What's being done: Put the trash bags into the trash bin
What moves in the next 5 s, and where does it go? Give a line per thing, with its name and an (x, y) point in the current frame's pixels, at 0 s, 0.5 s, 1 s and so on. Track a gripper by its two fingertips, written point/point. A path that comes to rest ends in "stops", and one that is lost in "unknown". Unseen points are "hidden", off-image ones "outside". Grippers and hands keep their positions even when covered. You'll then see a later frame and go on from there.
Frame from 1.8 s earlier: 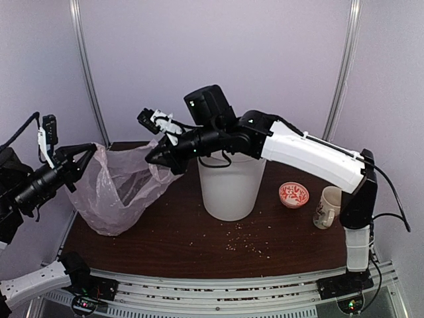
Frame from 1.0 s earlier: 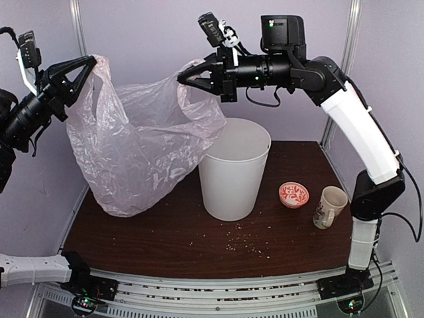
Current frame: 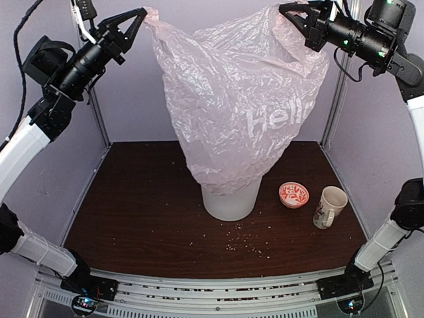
pink plastic trash bag: (238, 95) (265, 76) (254, 87) (236, 95) (227, 95) (222, 93) (224, 92) (224, 96) (211, 123) (215, 124) (222, 117)
robot's left gripper: (144, 11)/(144, 11) (162, 5)/(162, 5) (158, 43)/(158, 43) (133, 74)/(133, 74) (110, 67)/(110, 67) (120, 74)/(120, 74) (122, 76)/(122, 76) (127, 78)/(127, 78) (128, 78)/(128, 78) (144, 77)/(144, 77) (167, 62)/(167, 62)
robot's right gripper: (282, 8)/(282, 8) outside (265, 21)/(265, 21) (245, 30)/(245, 30) (238, 33)/(240, 31) (284, 63)/(294, 53) (306, 74)/(314, 73) (276, 98)/(282, 97) (243, 120)/(248, 116) (245, 134)/(252, 129) (280, 110)/(290, 106)

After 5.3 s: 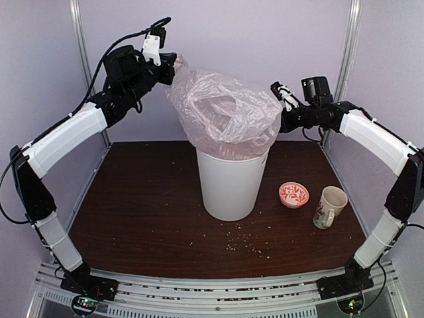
pink plastic trash bag: (227, 111) (226, 116) (221, 119) (218, 120) (218, 121) (224, 124) (226, 128) (223, 131) (221, 134) (218, 133) (215, 132)
white trash bin: (232, 168) (232, 168) (225, 169) (219, 168) stops
robot's left gripper: (176, 56)/(176, 56) (182, 80)/(182, 80) (182, 78)/(182, 78) (180, 79)/(180, 79) (181, 82)/(181, 82) (201, 84)/(201, 84) (237, 95)/(237, 95) (240, 106)/(240, 106) (207, 94)/(207, 94) (195, 118)/(195, 118) (186, 117)/(186, 117)
robot's right gripper: (266, 122)/(274, 118) (284, 114)/(291, 110) (255, 135)/(259, 131) (243, 137)/(249, 133) (269, 113)/(278, 108) (279, 126)/(282, 115) (255, 149)/(258, 128) (243, 161)/(249, 139) (229, 166)/(234, 147) (227, 151)/(230, 141) (229, 116)/(229, 116)

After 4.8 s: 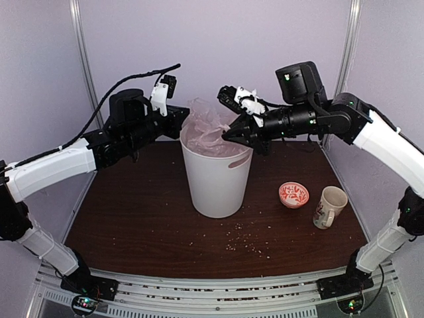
pink plastic trash bag: (213, 132) (221, 133) (223, 129) (221, 130) (218, 132) (216, 135) (217, 136) (217, 134) (218, 131) stops
robot's left gripper: (187, 111)/(187, 111) (185, 118)/(185, 118) (166, 117)/(166, 117) (163, 135)/(163, 135) (164, 139)/(164, 139) (170, 159)/(170, 159) (171, 167)/(171, 167) (154, 153)/(164, 155) (148, 146)/(160, 154) (167, 133)/(178, 146) (176, 144)/(183, 153)
robot's right gripper: (225, 136)/(226, 133) (227, 111)/(227, 110) (245, 95)/(245, 94) (248, 99)/(248, 99) (244, 106)/(244, 106) (248, 138)/(249, 138) (254, 139)/(254, 139) (275, 126)/(281, 126) (283, 133)/(290, 125) (252, 122)/(258, 105) (254, 136)/(257, 126)

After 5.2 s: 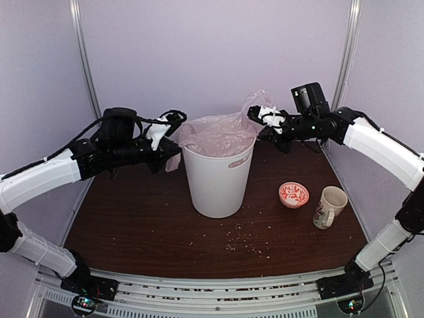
pink plastic trash bag: (219, 132) (224, 134) (223, 139) (221, 144) (220, 148) (221, 148) (221, 149) (219, 149) stops
robot's left gripper: (180, 149)/(181, 150) (179, 153)/(179, 153) (189, 177)/(189, 177) (191, 182)/(191, 182) (189, 183)/(192, 188) (181, 170)/(185, 182) (159, 133)/(174, 150) (156, 127)/(167, 134) (165, 137)/(172, 144) (167, 137)/(174, 144) (174, 143)/(180, 148)
robot's right gripper: (259, 137)/(259, 136) (267, 150)/(267, 150) (264, 169)/(264, 169) (258, 178)/(258, 177) (257, 186)/(259, 178) (269, 189)/(271, 168) (284, 162)/(288, 137) (262, 162)/(267, 144) (250, 158)/(255, 143) (258, 161)/(264, 146) (245, 159)/(252, 146)

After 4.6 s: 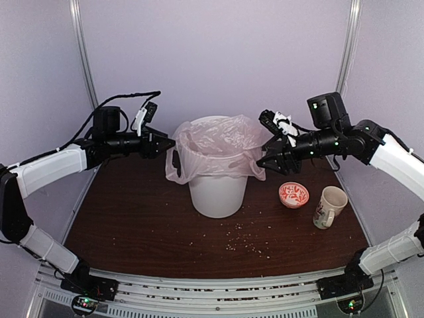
robot's left gripper: (168, 137)/(175, 144) (174, 144)/(180, 148) (177, 146)/(179, 147) (178, 137)/(178, 137) (186, 124)/(186, 124) (190, 134)/(190, 134) (187, 168)/(187, 168) (171, 168)/(176, 168) (168, 168)/(179, 177) (175, 178)/(187, 190) (185, 182)/(192, 188)
robot's right gripper: (257, 164)/(262, 149) (244, 156)/(251, 143) (235, 142)/(244, 133) (251, 123)/(251, 123) (262, 114)/(262, 114) (257, 129)/(257, 129) (259, 150)/(259, 150) (269, 161)/(269, 161) (283, 165)/(290, 152) (262, 168)/(267, 151) (260, 154)/(266, 142)

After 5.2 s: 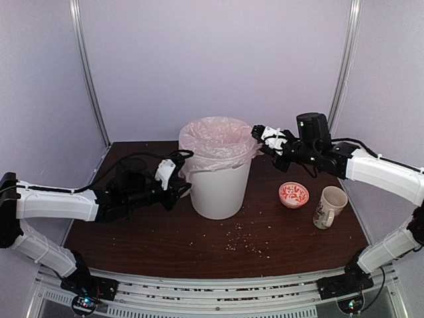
pink plastic trash bag: (218, 146) (218, 147) (218, 154) (219, 156) (219, 156) (219, 156) (223, 174) (227, 192) stops
white trash bin: (217, 168) (217, 168) (217, 168) (217, 168) (217, 168) (217, 168) (222, 184) (226, 200) stops
robot's left gripper: (188, 182)/(190, 185) (188, 189)/(188, 189) (189, 199)/(189, 199) (179, 198)/(188, 209) (136, 160)/(152, 163) (163, 143)/(175, 141) (184, 153)/(191, 153) (199, 175)/(206, 177) (168, 163)/(182, 165) (141, 137)/(159, 142) (128, 146)/(145, 153)
robot's right gripper: (260, 149)/(261, 148) (267, 176)/(267, 176) (262, 201)/(262, 201) (270, 214)/(270, 203) (283, 168)/(289, 160) (260, 145)/(267, 140) (242, 164)/(249, 157) (258, 171)/(265, 162) (279, 112)/(286, 107) (226, 153)/(227, 148) (224, 191)/(224, 191)

